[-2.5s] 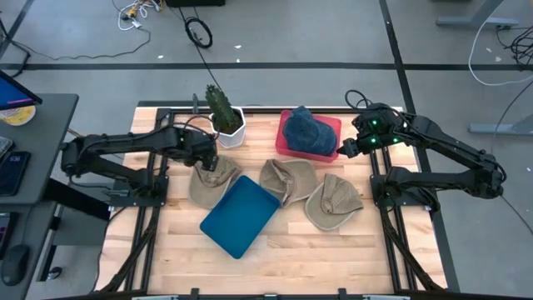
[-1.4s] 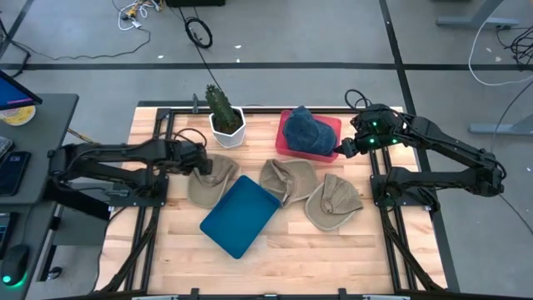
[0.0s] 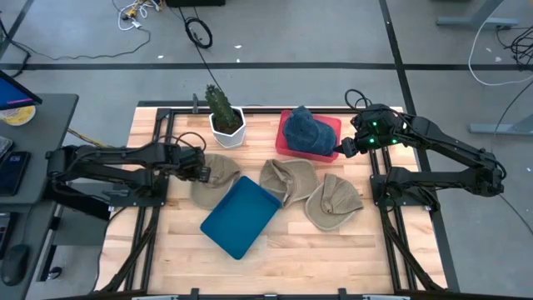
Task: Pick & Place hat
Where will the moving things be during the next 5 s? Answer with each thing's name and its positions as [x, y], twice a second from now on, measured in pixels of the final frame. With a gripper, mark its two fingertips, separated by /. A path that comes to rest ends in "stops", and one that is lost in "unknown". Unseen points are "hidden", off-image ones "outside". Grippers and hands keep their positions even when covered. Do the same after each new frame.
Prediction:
beige baseball cap: [215, 181] [218, 159] [220, 136] [229, 118] [248, 123] [261, 141] [266, 151] [281, 158] [285, 160] [276, 167] [267, 167]
robot's left gripper: [196, 177]/[197, 177] [189, 160]/[189, 161] [188, 135]/[189, 135] [203, 117]/[203, 117] [214, 108]/[214, 109] [228, 120]/[228, 121] [237, 125]/[238, 126] [252, 129]/[252, 130] [257, 132]/[257, 133] [259, 133]/[259, 135] [259, 122]/[261, 132]
robot's right gripper: [334, 151]/[341, 148] [334, 151]/[341, 148] [334, 150]/[341, 148] [331, 148]/[338, 146] [318, 134]/[319, 135] [297, 136]/[294, 139] [291, 130]/[281, 136] [296, 131]/[284, 136] [300, 136]/[287, 140] [296, 141]/[294, 141] [298, 139]/[297, 139]

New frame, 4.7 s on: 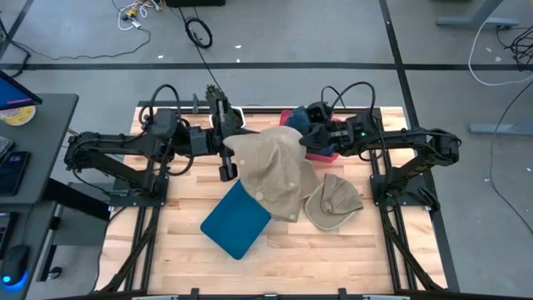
beige baseball cap: [268, 171] [266, 164] [270, 159] [260, 173] [251, 184] [246, 182] [247, 168] [245, 156] [247, 136] [245, 132] [242, 131]
robot's left gripper: [260, 133]/[260, 136] [254, 119]/[257, 136] [226, 113]/[230, 132] [203, 103]/[209, 119] [210, 106]/[217, 121] [214, 115]/[219, 125] [210, 141]/[214, 140] [206, 158]/[208, 156] [204, 152]/[207, 152] [203, 149]/[209, 152] [208, 142]/[214, 147]
robot's right gripper: [297, 141]/[296, 142] [300, 137]/[299, 137] [303, 132]/[302, 132] [279, 156]/[279, 156] [272, 167]/[272, 167] [268, 168]/[268, 168] [269, 157]/[269, 157] [273, 146]/[272, 146] [281, 124]/[281, 124] [282, 120]/[282, 120] [279, 119]/[279, 119]

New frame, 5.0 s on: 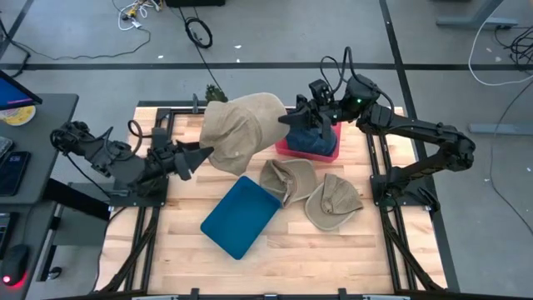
beige baseball cap: [242, 131] [244, 130] [242, 136] [235, 154] [233, 189] [243, 205] [239, 210] [238, 210] [243, 212] stops
robot's left gripper: [208, 142]/[214, 147] [220, 145]/[226, 149] [222, 145]/[222, 146] [221, 151]/[221, 151] [236, 172]/[237, 172] [250, 189]/[250, 189] [248, 194]/[248, 194] [247, 194]/[247, 194] [253, 198]/[253, 198] stops
robot's right gripper: [279, 119]/[279, 119] [279, 118]/[279, 118] [279, 120]/[279, 119] [290, 119]/[285, 114] [294, 115]/[289, 110] [297, 113]/[292, 109] stops

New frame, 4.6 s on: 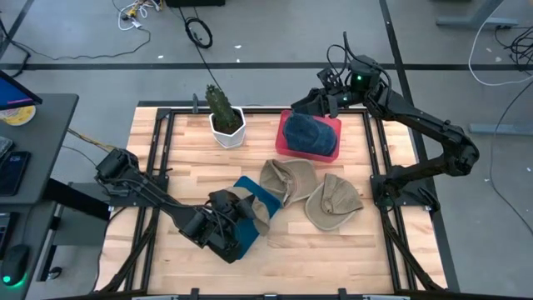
beige baseball cap: [245, 210] [245, 210] [246, 196] [262, 184] [264, 183] [272, 174] [272, 170] [260, 175] [254, 185] [247, 195] [243, 201]
robot's left gripper: [253, 195]/[254, 195] [254, 196]/[254, 196] [254, 185]/[254, 185] [278, 165]/[279, 165] [273, 180]/[273, 180] [279, 167]/[280, 167] [285, 165]/[285, 165] [261, 164]/[261, 164] [249, 167]/[249, 167] [253, 181]/[253, 181] [246, 194]/[246, 194]

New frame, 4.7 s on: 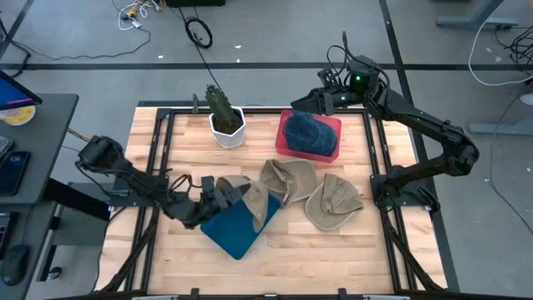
beige baseball cap: [245, 199] [242, 201] [240, 204] [238, 207] [237, 211] [237, 215] [238, 217] [238, 218] [237, 221] stops
robot's left gripper: [251, 186]/[251, 186] [246, 196]/[246, 196] [242, 191]/[242, 191] [244, 193]/[244, 193] [243, 202]/[243, 203] [242, 205]/[243, 205] [243, 212]/[243, 212] [242, 214]/[243, 214] [240, 223]/[241, 223] [240, 223]/[242, 225] [236, 227]/[240, 233]
robot's right gripper: [293, 107]/[291, 105] [292, 104]/[291, 103] [289, 107]/[289, 105] [288, 109]/[288, 107] [289, 110]/[288, 107] [288, 109]/[288, 107] [288, 108]/[288, 106] [288, 110]/[287, 107] [288, 110]/[287, 107] [288, 114]/[288, 111] [288, 118]/[288, 115]

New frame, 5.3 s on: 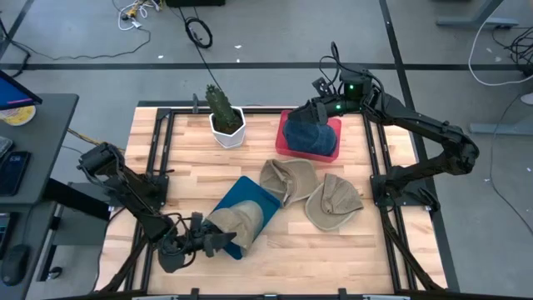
beige baseball cap: [334, 202] [334, 202] [334, 202] [334, 202] [334, 202] [334, 202] [334, 202] [334, 202] [334, 202] [330, 204] [322, 196]
robot's left gripper: [233, 229]/[236, 234] [233, 233]/[236, 237] [228, 239]/[233, 237] [218, 237]/[220, 238] [224, 207]/[226, 209] [229, 183]/[233, 186] [231, 174]/[236, 175] [231, 170]/[237, 171] stops
robot's right gripper: [288, 119]/[288, 116] [288, 119]/[288, 117] [289, 120]/[289, 118] [290, 124]/[290, 122] [306, 154]/[312, 150] [333, 175]/[346, 169] [339, 194]/[355, 191] [331, 221]/[343, 224] [337, 223]/[346, 225] [333, 224]/[339, 226] [338, 227]/[339, 227]

